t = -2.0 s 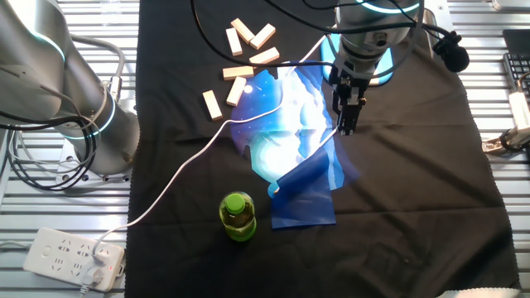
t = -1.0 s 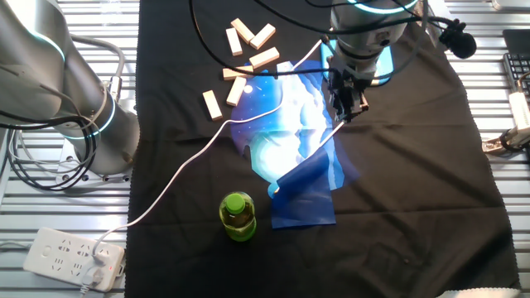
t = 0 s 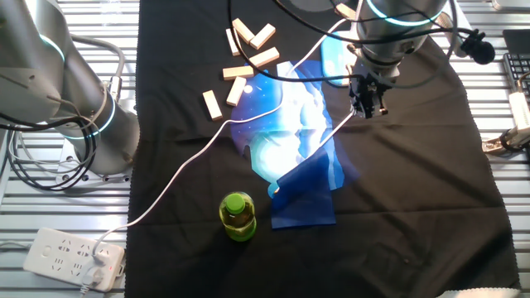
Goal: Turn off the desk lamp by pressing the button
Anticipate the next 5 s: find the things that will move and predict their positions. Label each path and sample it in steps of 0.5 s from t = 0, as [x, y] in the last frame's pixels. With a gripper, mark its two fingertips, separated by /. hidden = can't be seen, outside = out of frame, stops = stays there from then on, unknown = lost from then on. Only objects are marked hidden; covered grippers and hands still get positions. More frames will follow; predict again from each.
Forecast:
gripper: [356, 113]/[356, 113] [363, 111]/[363, 111] [366, 111]/[366, 111] [368, 108]/[368, 108] [369, 106]/[369, 106] [369, 102]/[369, 102] [369, 100]/[369, 100] [368, 95]/[368, 95] [367, 93]/[367, 93] [368, 90]/[368, 90] [368, 86]/[368, 86]

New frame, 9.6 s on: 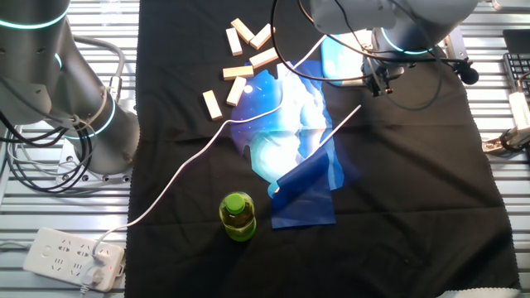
gripper: [365, 83]/[365, 83] [365, 82]/[366, 84] [363, 77]/[367, 90] [362, 73]/[368, 93] stops

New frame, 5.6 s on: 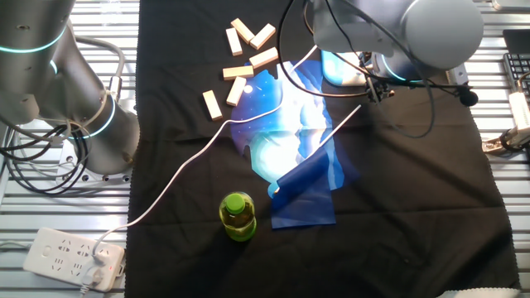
gripper: [361, 71]/[368, 94] [361, 71]/[368, 94] [361, 71]/[368, 94] [361, 70]/[368, 93] [362, 73]/[367, 91] [365, 80]/[365, 81] [367, 78]/[367, 78] [365, 76]/[365, 76] [366, 72]/[366, 72] stops

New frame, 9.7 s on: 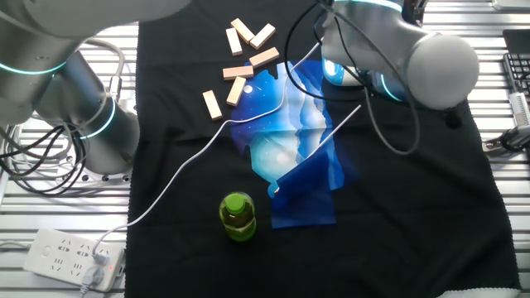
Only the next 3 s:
gripper: [360, 73]/[360, 73] [362, 69]/[362, 69] [362, 67]/[362, 67] [366, 69]/[366, 69] [380, 85]/[380, 85] [388, 113]/[388, 113] [381, 132]/[381, 132]

